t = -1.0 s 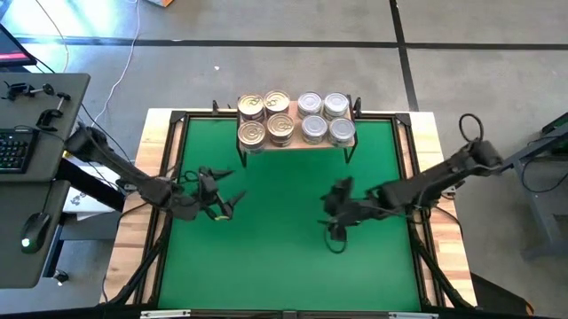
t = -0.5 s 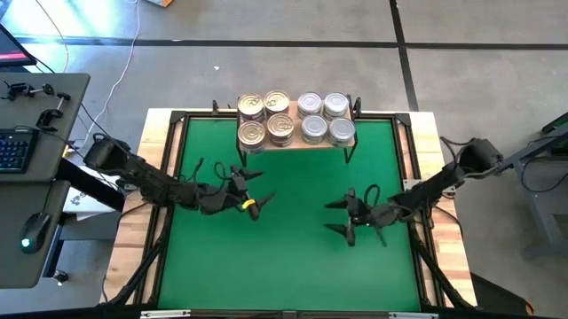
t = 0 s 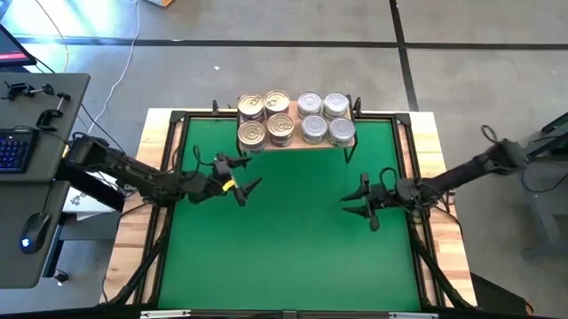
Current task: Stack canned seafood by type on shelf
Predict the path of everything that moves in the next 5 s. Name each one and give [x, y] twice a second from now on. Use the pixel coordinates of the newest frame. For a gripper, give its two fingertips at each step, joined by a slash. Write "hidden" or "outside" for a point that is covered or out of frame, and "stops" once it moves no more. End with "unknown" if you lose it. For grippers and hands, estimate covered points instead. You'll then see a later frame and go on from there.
robot's left gripper: [254, 159]/[263, 178] [240, 159]/[247, 177] [227, 159]/[230, 180] [223, 163]/[225, 184] [228, 176]/[228, 182] stops
robot's right gripper: [341, 210]/[340, 201] [352, 201]/[350, 194] [358, 198]/[356, 191] [356, 197]/[355, 190] [355, 192]/[355, 191] stops

